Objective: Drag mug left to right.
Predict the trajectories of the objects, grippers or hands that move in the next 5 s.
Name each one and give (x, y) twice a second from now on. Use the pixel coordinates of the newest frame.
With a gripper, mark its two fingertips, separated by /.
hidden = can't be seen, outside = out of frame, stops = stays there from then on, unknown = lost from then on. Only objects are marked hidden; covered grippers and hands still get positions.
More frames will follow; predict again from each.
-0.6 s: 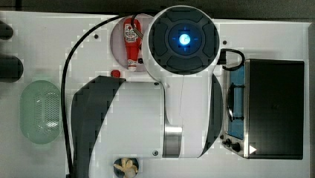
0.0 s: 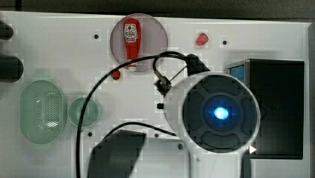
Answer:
green mug: (84, 112) hidden hidden hidden hidden hidden hidden hidden (118, 109) (130, 106) (141, 105)
gripper: (189, 117)/(166, 91) (129, 113)/(104, 99) (92, 122)/(69, 116) (102, 115)/(80, 113) (111, 118)/(91, 117) (101, 117)/(94, 117) (106, 114)/(99, 114) (122, 112)/(116, 112) (138, 108)/(132, 108) (150, 106)/(143, 106) (162, 106)/(155, 106)

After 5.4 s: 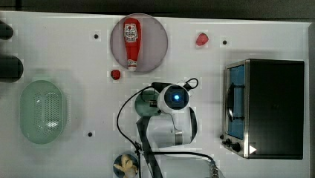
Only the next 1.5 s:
green mug: (149, 104) (157, 105) (165, 106) (171, 106)
gripper: (168, 106)/(161, 106) (177, 108)/(170, 107) (189, 109)/(182, 108) (203, 107)/(183, 102)

